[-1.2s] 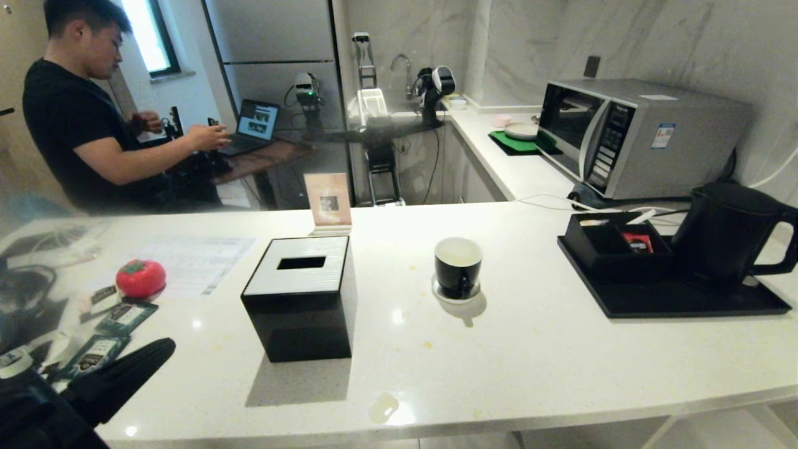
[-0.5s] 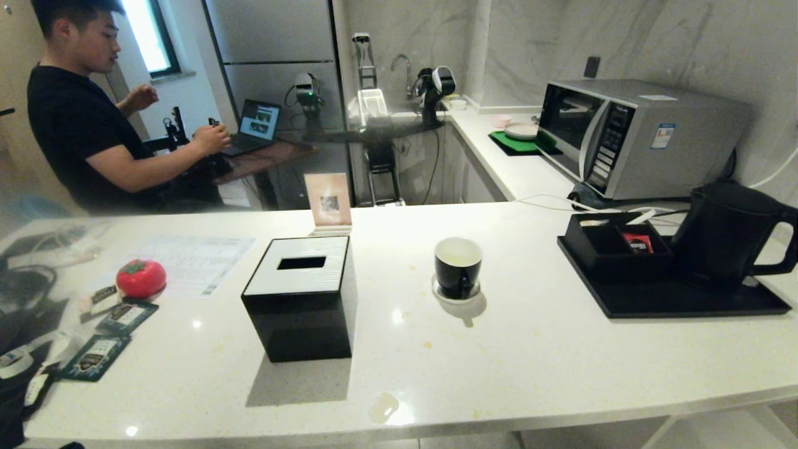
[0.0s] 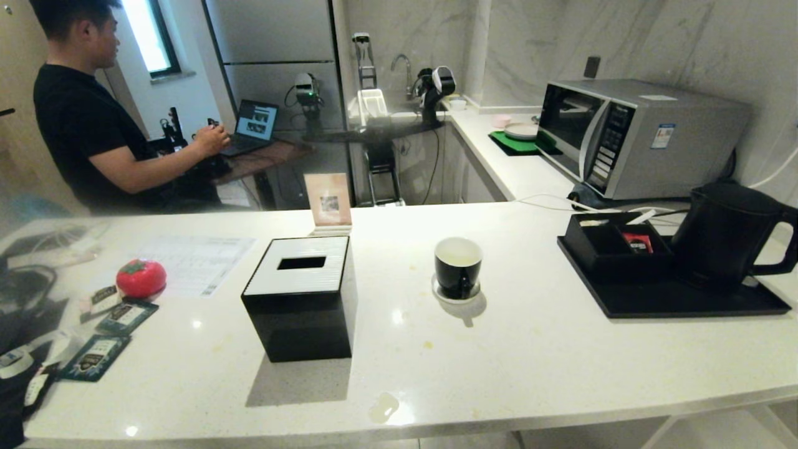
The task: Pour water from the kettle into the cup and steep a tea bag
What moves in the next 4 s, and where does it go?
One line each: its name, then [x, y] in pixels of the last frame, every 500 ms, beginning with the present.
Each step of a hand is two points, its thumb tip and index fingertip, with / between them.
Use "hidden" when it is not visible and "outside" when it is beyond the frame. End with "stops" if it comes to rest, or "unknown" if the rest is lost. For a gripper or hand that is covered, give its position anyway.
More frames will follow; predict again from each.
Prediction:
hand on the right: [211, 126]/[222, 127] [210, 125]/[223, 127] [211, 126]/[224, 126] [212, 127]/[224, 125] [207, 123]/[219, 120] [207, 100]/[215, 93] [229, 84]/[237, 77] [248, 94]/[261, 92] [258, 101]/[269, 100]

